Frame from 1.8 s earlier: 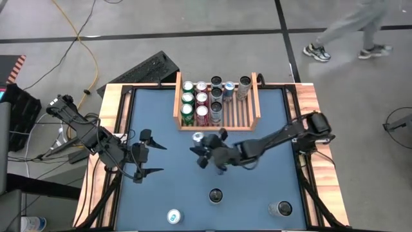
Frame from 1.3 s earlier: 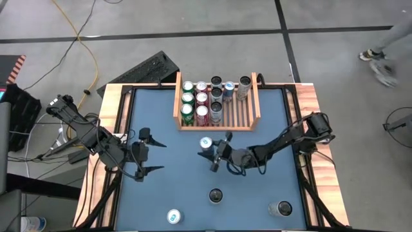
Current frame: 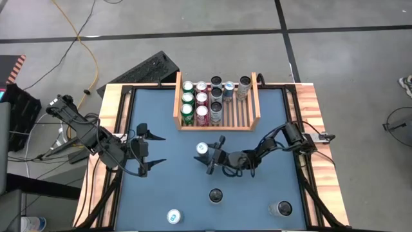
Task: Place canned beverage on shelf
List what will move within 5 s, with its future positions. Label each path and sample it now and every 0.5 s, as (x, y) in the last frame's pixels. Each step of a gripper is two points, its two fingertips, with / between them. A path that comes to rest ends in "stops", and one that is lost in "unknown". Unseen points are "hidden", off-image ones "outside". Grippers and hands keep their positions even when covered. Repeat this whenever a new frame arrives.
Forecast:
robot's right gripper: (197, 151)/(201, 143) (197, 160)/(201, 147) (208, 151)/(208, 137) (206, 156)/(199, 143) (205, 160)/(195, 151) (207, 156)/(197, 148) (208, 155)/(197, 148) (204, 152)/(198, 148) (205, 150)/(201, 144) (215, 143)/(213, 137) (226, 126)/(225, 119)

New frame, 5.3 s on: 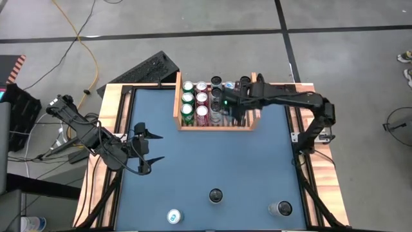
slim blue can: (228, 117) hidden hidden hidden hidden hidden hidden hidden hidden (228, 104) (228, 103)
robot's right gripper: (233, 108)/(234, 102) (231, 98)/(233, 92) (233, 103)/(235, 97) (231, 99)/(232, 93) (229, 99)/(230, 93) (229, 98)/(231, 92) (230, 98)/(231, 92) (229, 102)/(231, 94) (229, 102)/(231, 93) (232, 103)/(234, 94) (238, 104)/(241, 95)

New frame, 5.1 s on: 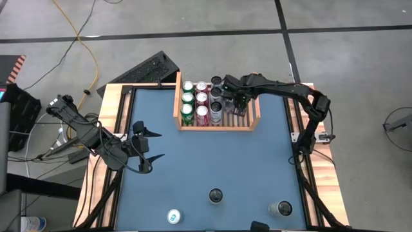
robot's right gripper: (240, 104)/(242, 97) (237, 106)/(238, 105) (235, 100)/(235, 100) (233, 114)/(233, 114) (222, 173)/(219, 160) (216, 202)/(211, 186) (218, 199)/(214, 184) (214, 199)/(210, 184) (214, 197)/(211, 187) (212, 191)/(210, 183) (222, 162)/(220, 154)

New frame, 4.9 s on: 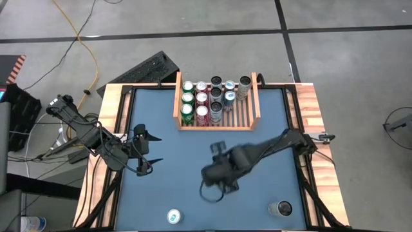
robot's left gripper: (162, 141)/(164, 158) (162, 140)/(163, 158) (162, 139)/(164, 156) (162, 138)/(164, 156) (162, 136)/(164, 154) (161, 132)/(165, 149) stops
robot's right gripper: (220, 170)/(217, 162) (242, 130)/(241, 122) (243, 102)/(243, 95) (242, 96)/(243, 90) (242, 97)/(243, 91) (241, 96)/(241, 90) (243, 96)/(242, 90) (243, 97)/(242, 90) (245, 99)/(245, 89) (249, 92)/(249, 82) (258, 118)/(261, 107)

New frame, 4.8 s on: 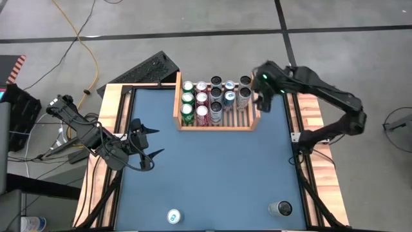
silver can with black lid: (280, 209) (280, 209) (280, 209) (280, 209) (280, 209) (280, 209) (280, 209) (280, 209) (268, 169) (260, 156) (253, 139)
robot's right gripper: (254, 97)/(257, 86) (271, 151)/(277, 141) (290, 193)/(299, 183) (287, 212)/(296, 202) (283, 211)/(291, 201) (281, 211)/(290, 202) (283, 211)/(290, 203) (279, 205)/(283, 199) (260, 176)/(261, 172) (262, 165)/(262, 164) (254, 157)/(255, 151)

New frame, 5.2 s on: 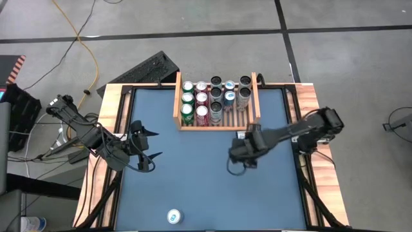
silver can with black lid: (252, 135) hidden hidden (223, 140) (224, 141) (225, 144) (226, 147) (229, 149) (230, 150) (230, 150) hidden
robot's right gripper: (248, 149)/(249, 139) (244, 139)/(245, 129) (242, 135)/(242, 133) (227, 137)/(227, 136) (223, 136)/(223, 135) (225, 140)/(225, 139) (224, 146)/(225, 143) (232, 153)/(236, 144) (239, 150)/(243, 140) (233, 150)/(236, 140) (230, 145)/(234, 135)

